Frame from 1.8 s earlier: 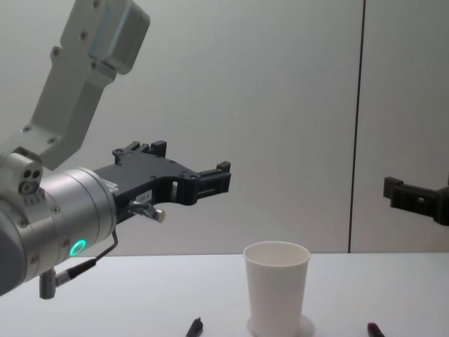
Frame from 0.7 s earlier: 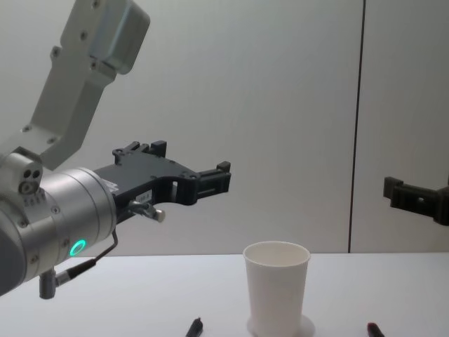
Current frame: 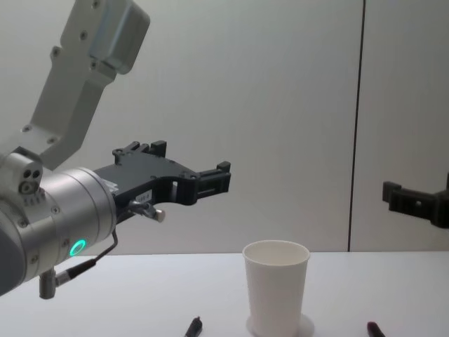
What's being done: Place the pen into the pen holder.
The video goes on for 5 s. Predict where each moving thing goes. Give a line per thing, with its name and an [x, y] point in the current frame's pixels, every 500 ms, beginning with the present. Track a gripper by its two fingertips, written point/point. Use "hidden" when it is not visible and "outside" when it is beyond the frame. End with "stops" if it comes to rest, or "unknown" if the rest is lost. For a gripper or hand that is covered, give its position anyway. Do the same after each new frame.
black marker with red ends: [375, 331] [375, 331] [375, 331] [375, 331] hidden hidden hidden [375, 331] [377, 324] [380, 314] [380, 282]
right gripper: [388, 190]/[448, 182] [391, 202]/[448, 197] [390, 217]/[448, 216] [383, 254]/[443, 251] [375, 284]/[429, 279] [366, 311]/[413, 306] [360, 333]/[399, 328] [365, 336]/[392, 334] [367, 326]/[387, 326] [365, 309]/[383, 307] [362, 272]/[379, 268]

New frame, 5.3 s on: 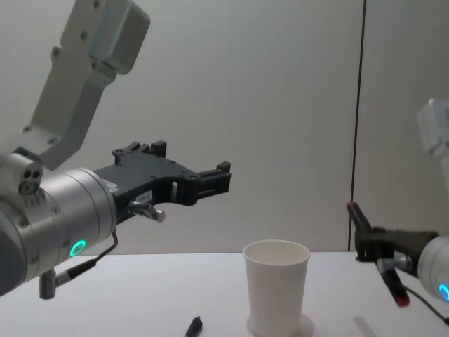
black marker with red ends: [378, 254] [361, 202] [327, 167] [297, 163] [278, 182] [267, 205] [266, 252] [280, 266] [291, 278] stops
right gripper: [360, 242]/[377, 237] [344, 186]/[361, 182] [313, 152]/[329, 146] [285, 150]/[300, 144] [266, 168]/[280, 164] [255, 183]/[270, 179] [247, 188]/[270, 182] [243, 181]/[280, 173] [245, 169]/[294, 161] [276, 142]/[328, 141] [329, 137]/[386, 143]

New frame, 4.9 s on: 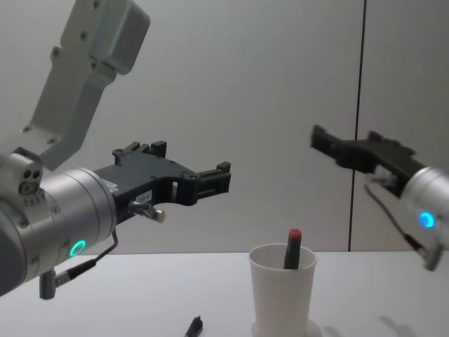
left gripper: [161, 146]/[224, 167] [161, 146]/[224, 167] [161, 146]/[224, 167] [156, 161]/[219, 180] [146, 192]/[208, 208] [131, 239]/[189, 250] [124, 273]/[179, 281] [130, 292]/[182, 301] [139, 310]/[188, 319] [147, 327]/[195, 336] [150, 331]/[188, 336]
right gripper: [317, 133]/[374, 138] [375, 154]/[434, 163] [414, 169]/[448, 181] [428, 174]/[448, 187] [434, 177]/[448, 190] stops

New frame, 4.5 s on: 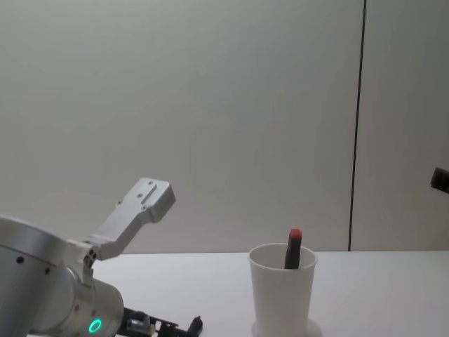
black click pen: [194, 329] [193, 330] [192, 331] [189, 331] [184, 330] [180, 329] [166, 303] [149, 270] [147, 228] [166, 173] [188, 120]
left gripper: [147, 327]/[195, 336] [150, 331]/[188, 336] [153, 335]/[182, 336] [155, 336]/[176, 336] [156, 336]/[170, 336] [156, 336]/[165, 336] [151, 309]/[159, 311] [143, 275]/[153, 279] [144, 232]/[154, 237] [156, 178]/[167, 183] [172, 127]/[185, 132]

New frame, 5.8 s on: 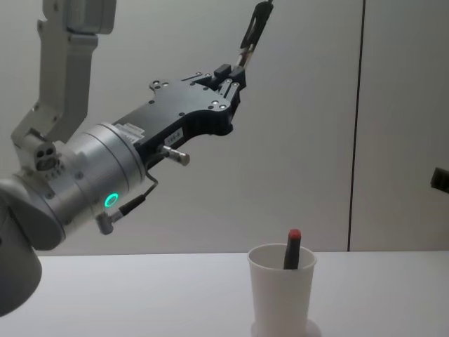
black click pen: [246, 55] [244, 79] [242, 101] [239, 109] stops
left gripper: [224, 70]/[239, 73] [223, 92]/[237, 96] [221, 111]/[235, 115] [218, 117]/[232, 122] stops
right gripper: [436, 177]/[448, 190] [436, 177]/[448, 190] [436, 177]/[448, 190] [432, 176]/[448, 189] [415, 170]/[448, 181] [386, 156]/[433, 167] [365, 134]/[403, 151] [348, 111]/[379, 133] [332, 87]/[355, 115] [303, 82]/[325, 111] [274, 79]/[300, 108]

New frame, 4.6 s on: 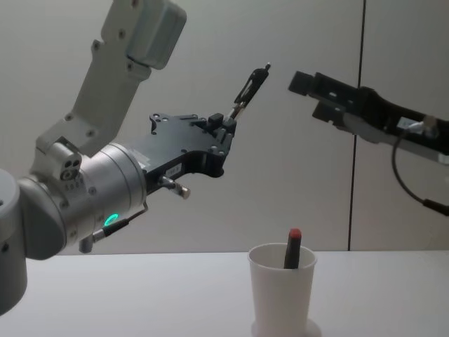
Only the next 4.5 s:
black click pen: [237, 111] [237, 111] [237, 111] [237, 111] [237, 111] [237, 110] [239, 108] [242, 105] [246, 104] [251, 102]
left gripper: [217, 119]/[231, 124] [217, 119]/[231, 124] [217, 119]/[231, 124] [217, 119]/[231, 124] [217, 119]/[231, 124] [217, 119]/[231, 124] [216, 118]/[232, 124] [212, 116]/[237, 127] [205, 112]/[246, 132] [197, 107]/[255, 138]
right gripper: [296, 82]/[319, 111] [269, 79]/[296, 107] [249, 74]/[277, 103] [234, 71]/[264, 100] [224, 74]/[252, 98] [229, 78]/[245, 95] [232, 78]/[244, 93] [236, 76]/[248, 90] [241, 73]/[252, 87] [246, 69]/[257, 84]

